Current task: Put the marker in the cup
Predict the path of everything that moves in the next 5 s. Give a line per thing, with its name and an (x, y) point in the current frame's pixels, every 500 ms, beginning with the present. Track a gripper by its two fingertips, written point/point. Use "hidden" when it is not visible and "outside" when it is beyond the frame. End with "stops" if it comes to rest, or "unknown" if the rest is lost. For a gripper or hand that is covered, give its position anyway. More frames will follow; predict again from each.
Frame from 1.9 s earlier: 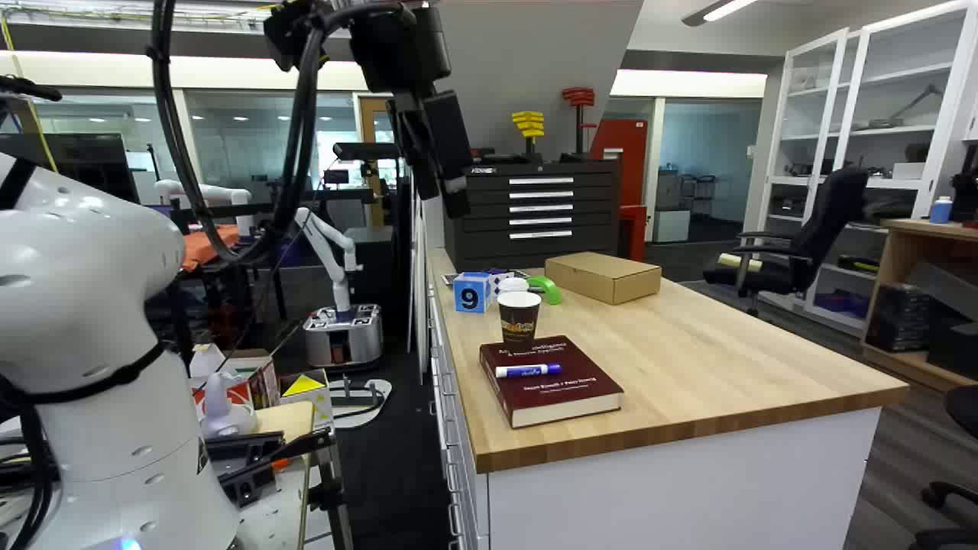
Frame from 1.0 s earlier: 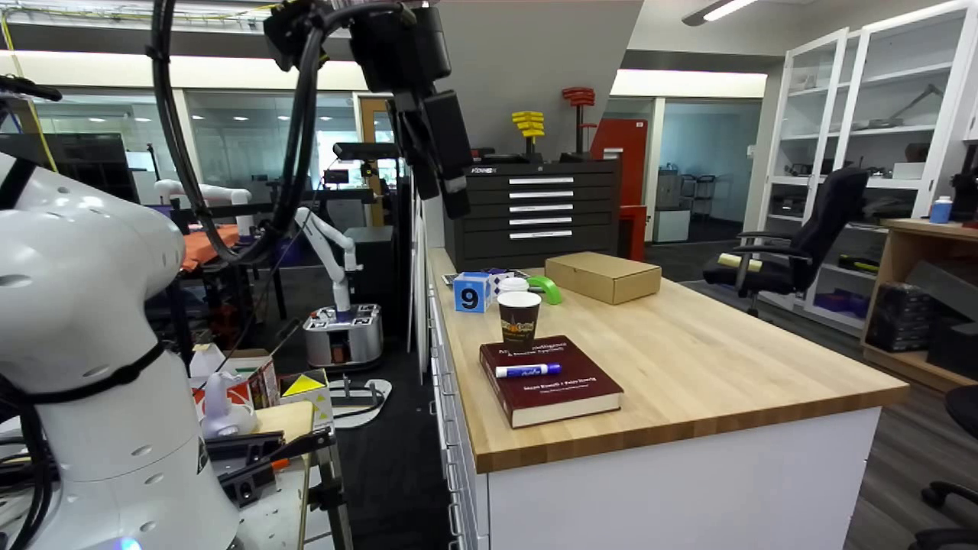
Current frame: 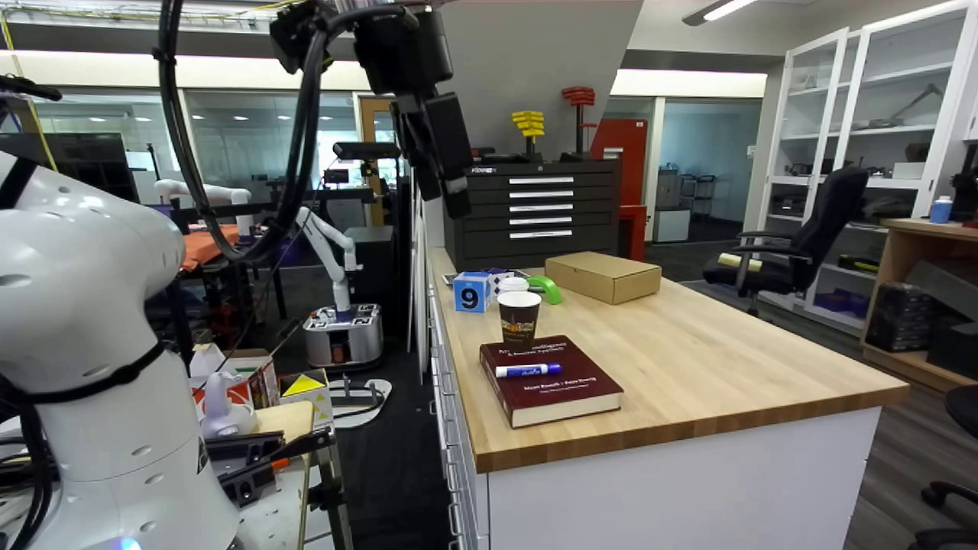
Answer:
gripper: (461, 216)/(434, 200) (488, 233)/(470, 219) (521, 252)/(508, 236) (542, 283)/(526, 266) (544, 305)/(527, 287) (544, 307)/(527, 289) (539, 332)/(523, 311) (534, 348)/(519, 328) (521, 368)/(510, 346) (519, 381)/(508, 358) (515, 386)/(507, 368)

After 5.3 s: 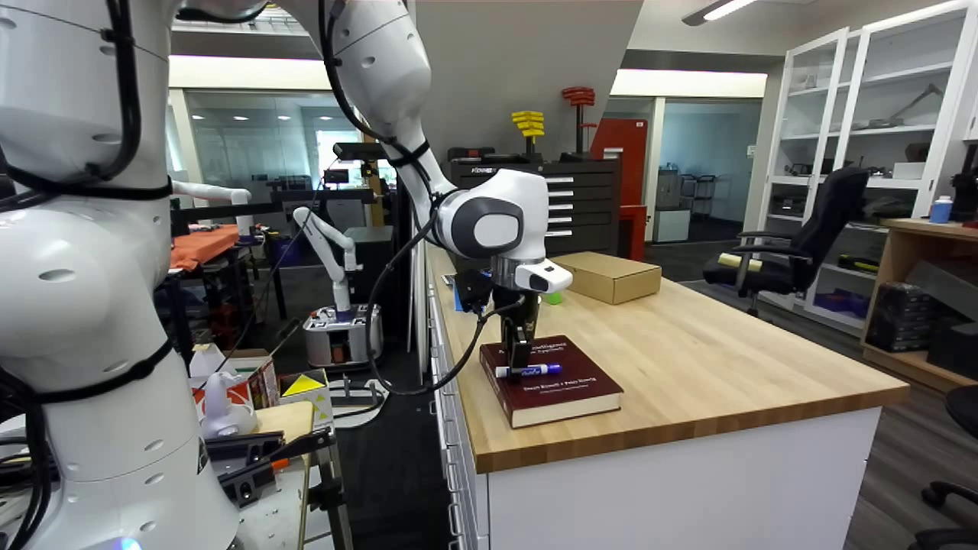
blue and white marker: (529, 370) (529, 368) (538, 339) (549, 307) (555, 276) (533, 256) (518, 261) (517, 268) (518, 277) (515, 288) (513, 296)
gripper: (515, 382)/(510, 370) (514, 375)/(513, 370) (532, 363)/(530, 358) (543, 330)/(539, 327) (545, 285)/(539, 283) (528, 261)/(520, 260) (515, 265)/(507, 264) (514, 267)/(505, 266) (517, 276)/(508, 274) (516, 287)/(507, 284) (511, 287)/(502, 285)

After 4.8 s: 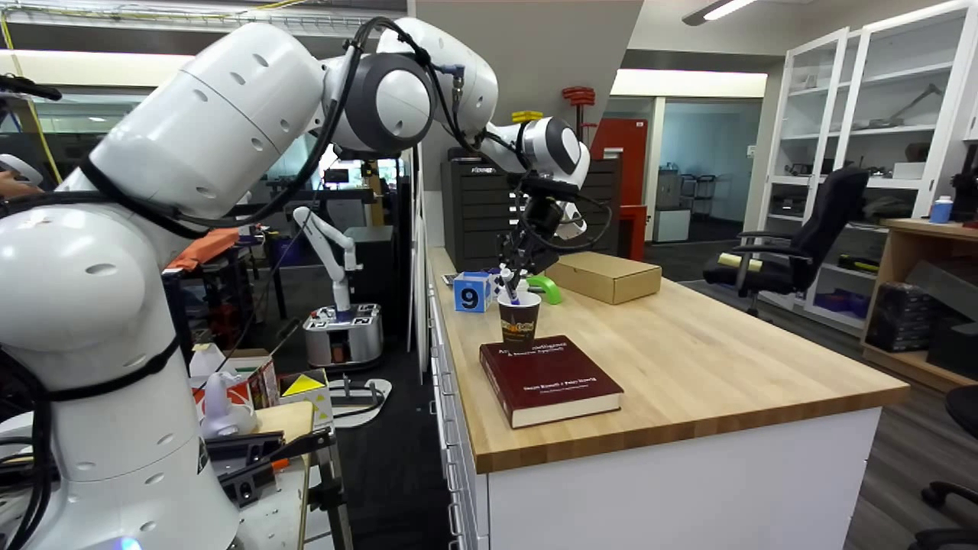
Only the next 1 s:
blue and white marker: (512, 292) (515, 303) (519, 313)
gripper: (512, 288)/(503, 285) (513, 287)/(504, 285) (533, 285)/(506, 280)

